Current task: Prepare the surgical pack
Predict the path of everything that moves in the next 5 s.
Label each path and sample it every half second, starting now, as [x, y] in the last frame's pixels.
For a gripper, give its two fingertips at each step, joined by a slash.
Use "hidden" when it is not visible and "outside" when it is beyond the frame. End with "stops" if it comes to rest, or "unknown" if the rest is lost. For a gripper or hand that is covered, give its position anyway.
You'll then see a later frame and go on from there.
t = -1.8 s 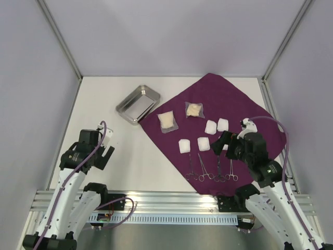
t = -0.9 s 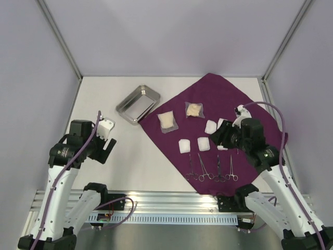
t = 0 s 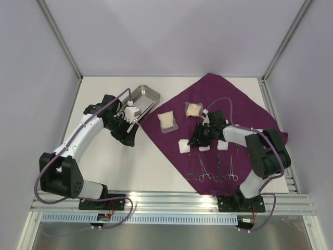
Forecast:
white gauze pad: [184, 146] [184, 146] [194, 138] [201, 139] [203, 142] [203, 143] [203, 143] [202, 143] [195, 128] [191, 123] [187, 125]
white gauze pad: [203, 144] [203, 144] [203, 144] [203, 144] [203, 144] [203, 144] [203, 144] [202, 144] [196, 130] [191, 125] [187, 127]
robot's left gripper: [125, 139]/[134, 145] [130, 137]/[137, 143] [134, 138]/[141, 146] [164, 135]/[169, 143] [171, 137]/[177, 144] [171, 137]/[176, 144] [171, 137]/[176, 145] [171, 137]/[176, 145] [171, 126]/[177, 138] [178, 118]/[182, 133] [181, 121]/[184, 131]
robot's right gripper: [188, 144]/[192, 145] [184, 144]/[186, 145] [193, 135]/[193, 135] [205, 141]/[205, 141] [205, 141]/[205, 141] [206, 139]/[213, 141] [204, 141]/[209, 143] [203, 142]/[203, 142] [197, 127]/[197, 127] [193, 121]/[193, 121] [188, 124]/[188, 124]

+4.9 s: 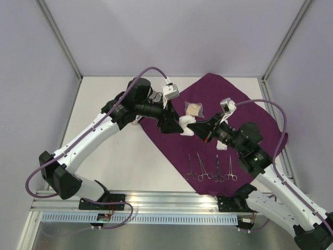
white gauze pad: [187, 125] [187, 125] [171, 101] [158, 89] [149, 90] [147, 94] stops
white gauze pad: [187, 127] [187, 126] [172, 102] [158, 90] [149, 91] [147, 95] stops
robot's left gripper: [181, 120]/[184, 131] [184, 124]/[185, 126] [178, 112]/[178, 112] [149, 93]/[149, 93] [146, 91]/[146, 91] [145, 96]/[146, 95] [142, 97]/[148, 93] [141, 99]/[147, 95] [135, 99]/[142, 96] [130, 98]/[137, 97] [130, 99]/[137, 99]
robot's right gripper: [188, 124]/[188, 124] [187, 124]/[187, 124] [184, 125]/[196, 120] [179, 108]/[191, 107] [176, 98]/[189, 99] [174, 96]/[187, 96] [192, 104]/[204, 107] [221, 135]/[228, 139] [224, 141]/[230, 145] [222, 141]/[228, 144] [223, 142]/[223, 142]

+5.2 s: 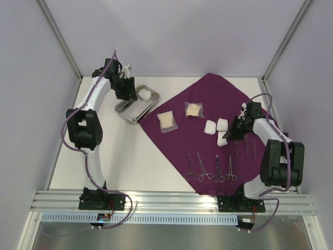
white gauze pad: [222, 139] [211, 116] [210, 122] [211, 126] [211, 125] [213, 120] [215, 115] [219, 119] [222, 122] stops
white gauze pad: [210, 127] [210, 127] [210, 127] [210, 127] [210, 127] [213, 122] [215, 117] [219, 121] [221, 123] stops
robot's right gripper: [224, 137]/[224, 137] [212, 116]/[212, 116] [211, 120]/[211, 120] [211, 123]/[215, 127] [212, 128]/[217, 132] [210, 127]/[212, 129] [214, 118]/[214, 118] [220, 122]/[221, 122] [222, 122]/[226, 125] [222, 122]/[229, 126] [221, 124]/[223, 125]

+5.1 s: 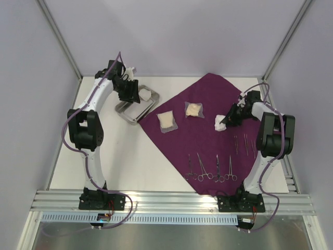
white gauze pad: [221, 122] [198, 100] [180, 90] [171, 89] [161, 88] [150, 92] [143, 98] [143, 100] [141, 100] [137, 98] [135, 98]
white gauze pad: [221, 123] [199, 102] [181, 91] [171, 91] [162, 90] [150, 94] [143, 99] [143, 101] [141, 100] [138, 99] [135, 99]
white gauze pad: [221, 124] [200, 103] [182, 92] [172, 92] [163, 91] [151, 95] [144, 100] [144, 101] [142, 101] [138, 100] [136, 99]
robot's left gripper: [133, 102]/[140, 102] [156, 91]/[165, 95] [169, 87]/[174, 93] [175, 86]/[177, 88] [176, 87]/[177, 87] [140, 88]/[141, 88] [140, 99]/[141, 98] [140, 100]/[140, 100] [135, 99]/[136, 99] [134, 99]/[134, 98] [131, 98]/[131, 98]
robot's right gripper: [221, 123]/[222, 124] [200, 102]/[201, 102] [181, 90]/[182, 90] [177, 91]/[179, 90] [176, 91]/[180, 90] [179, 97]/[189, 96] stops

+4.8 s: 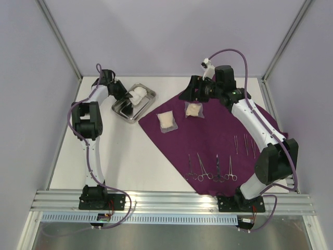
clear packet of beige gloves: [167, 121] [167, 121] [167, 121] [167, 121] [167, 121] [167, 121] [167, 121] [167, 121] [167, 121] [166, 121] [163, 113]
robot's left gripper: [131, 97]/[132, 97] [129, 102]/[133, 98] [127, 102]/[133, 98] [134, 85]/[134, 85] [132, 100]/[132, 100] [131, 97]/[131, 97] [131, 95]/[131, 95] [130, 87]/[133, 88] [130, 95]/[134, 96] [133, 104]/[138, 104] [140, 108]/[147, 108]
robot's right gripper: [179, 97]/[189, 98] [179, 97]/[189, 98] [179, 96]/[188, 96] [178, 96]/[187, 96] [178, 96]/[187, 97] [178, 97]/[187, 97] [179, 98]/[188, 98] [182, 101]/[190, 103] [172, 116]/[179, 119] [169, 121]/[174, 123] [171, 114]/[171, 114]

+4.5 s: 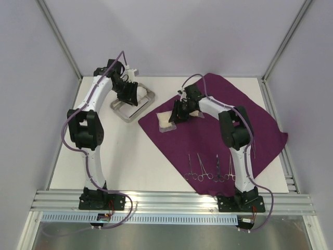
clear packet of beige gloves: [166, 121] [163, 112] [159, 102] [156, 97] [120, 99] [122, 105] [122, 106] [122, 108] stops
robot's left gripper: [133, 104]/[138, 105] [141, 108]/[148, 108] [152, 99]/[156, 97] [155, 95]/[155, 95] [118, 98]/[118, 98] [122, 105]/[122, 105] [121, 108]/[121, 108] [119, 108]/[120, 106] [114, 108]/[118, 104] [120, 101]/[120, 101] [117, 110]/[117, 110]
robot's right gripper: [170, 121]/[173, 122] [170, 111]/[170, 111] [164, 99]/[164, 99] [160, 99]/[160, 99] [160, 104]/[166, 103] [162, 109]/[168, 109] [162, 110]/[169, 109] [163, 110]/[170, 109] [164, 111]/[171, 110] [167, 110]/[174, 110] [192, 102]/[199, 104]

